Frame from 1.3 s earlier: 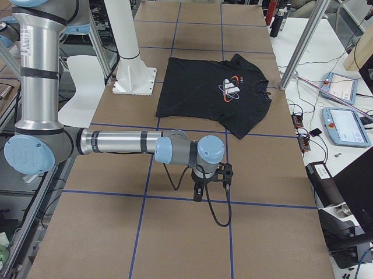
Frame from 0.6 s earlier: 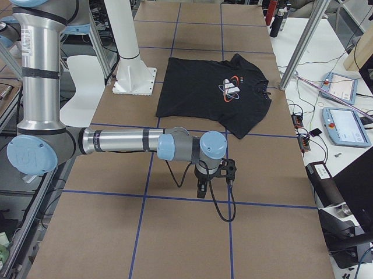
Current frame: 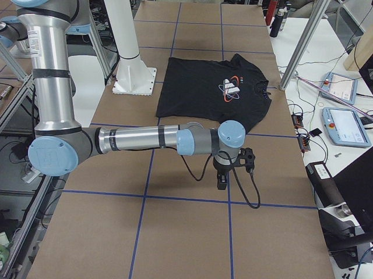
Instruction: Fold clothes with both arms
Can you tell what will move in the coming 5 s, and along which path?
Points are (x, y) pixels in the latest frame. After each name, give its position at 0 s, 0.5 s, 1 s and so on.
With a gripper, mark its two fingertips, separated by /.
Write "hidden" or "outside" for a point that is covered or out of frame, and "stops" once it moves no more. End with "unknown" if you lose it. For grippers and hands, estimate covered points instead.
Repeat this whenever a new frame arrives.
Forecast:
robot's left gripper: outside outside (239, 3)/(236, 7) (241, 14)/(239, 17) (241, 18)/(239, 20) stops
robot's right gripper: (219, 166)/(220, 185) (238, 154)/(243, 172) (249, 141)/(254, 156) (247, 122)/(251, 136) (240, 125)/(244, 138) (239, 129)/(243, 141) (240, 132)/(242, 138) (241, 133)/(241, 134) (245, 118)/(245, 118) (244, 102)/(244, 102) (247, 97)/(247, 97)

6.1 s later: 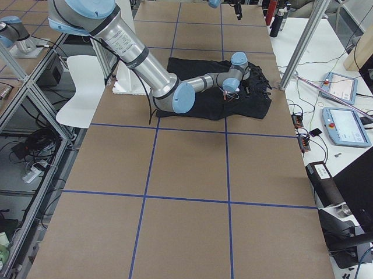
robot's left gripper: (241, 18)/(239, 20) (243, 27)/(242, 29) (244, 42)/(244, 45) (241, 50)/(241, 53) (240, 52)/(240, 54) stops
robot's right gripper: (248, 91)/(248, 94) (246, 78)/(248, 89) (242, 71)/(243, 84) stops

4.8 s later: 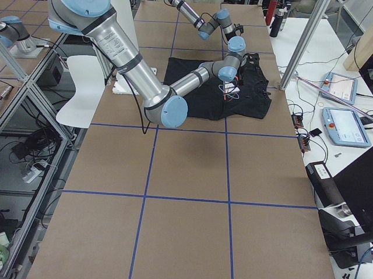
robot's left gripper: (238, 54)/(238, 55) (238, 54)/(238, 55) (241, 51)/(241, 51) (247, 52)/(247, 52) (246, 66)/(246, 66) (249, 69)/(249, 69) (249, 70)/(249, 70) (248, 68)/(250, 69) (245, 61)/(247, 61) (225, 49)/(226, 49) (210, 36)/(211, 36)
robot's right gripper: (241, 71)/(242, 84) (242, 71)/(242, 84) (242, 71)/(243, 84) (241, 74)/(242, 87) (242, 76)/(242, 89) (242, 76)/(242, 90) (242, 76)/(242, 90) (241, 76)/(242, 90) (239, 75)/(239, 88) (226, 80)/(224, 93) (203, 93)/(200, 106)

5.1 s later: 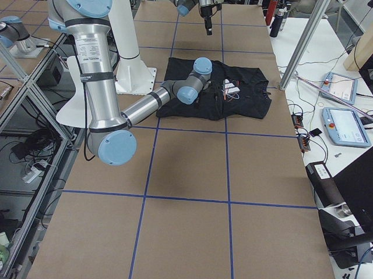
robot's left gripper: (209, 35)/(210, 35) (204, 31)/(205, 31) (204, 30)/(205, 29) (204, 30)/(205, 29) (204, 30)/(205, 29) (204, 30)/(205, 29) (204, 30)/(204, 29) (204, 30)/(204, 29) (203, 31)/(203, 30) (192, 35)/(193, 34) (177, 44)/(179, 44)
robot's right gripper: (200, 94)/(197, 107) (177, 102)/(174, 116) (165, 105)/(162, 117) (161, 106)/(159, 118) (160, 107)/(157, 118) (159, 108)/(157, 118) (159, 109)/(157, 118) (158, 112)/(157, 114) (159, 109)/(159, 109) (161, 101)/(161, 101) (162, 96)/(162, 96)

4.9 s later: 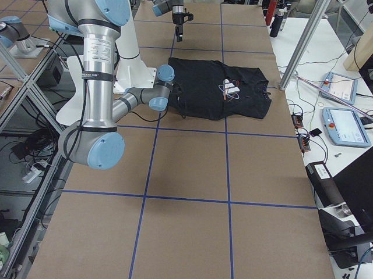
black printed T-shirt: (215, 89) (215, 89) (215, 89) (215, 89) (215, 89) (215, 89) (215, 89) (213, 88) (206, 84) (200, 82) (198, 81)
robot's left gripper: (179, 42)/(181, 42) (173, 51)/(175, 52) (173, 56)/(175, 58) (172, 57)/(174, 59) (171, 58)/(173, 60) (171, 59)/(173, 60) (171, 60)/(172, 61) (171, 60)/(171, 60) (167, 48)/(167, 48) (156, 40)/(156, 40) (155, 37)/(155, 37)
robot's right gripper: (162, 97)/(162, 97) (164, 95)/(164, 95) (165, 94)/(164, 95) (166, 94)/(165, 94) (166, 94)/(166, 94) (166, 93)/(166, 94) (167, 93)/(166, 93) (167, 93)/(167, 93) (164, 91)/(164, 92) (149, 92)/(149, 92) (152, 96)/(151, 96)

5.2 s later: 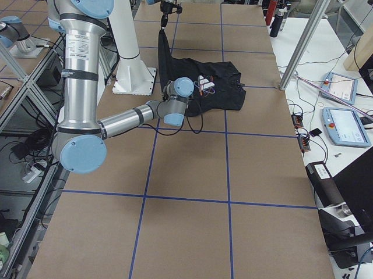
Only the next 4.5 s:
black printed T-shirt: (197, 81) (202, 80) (207, 79) (211, 80) (213, 81) (214, 82) (215, 83) (216, 84) stops
robot's left gripper: (162, 34)/(162, 34) (181, 36)/(181, 36) (205, 37)/(205, 37) (217, 40)/(217, 40) (222, 46)/(222, 46) (228, 51)/(228, 51) (229, 52)/(229, 52) (229, 51)/(231, 51) (230, 46)/(235, 46) (230, 43)/(235, 43)
robot's right gripper: (164, 94)/(164, 94) (194, 88)/(194, 88) (213, 88)/(213, 89) (226, 92)/(226, 92) (234, 97)/(234, 98) (238, 103)/(238, 104) (239, 103)/(239, 103) (239, 99)/(238, 102) (238, 91)/(233, 104) (219, 98)/(214, 112)

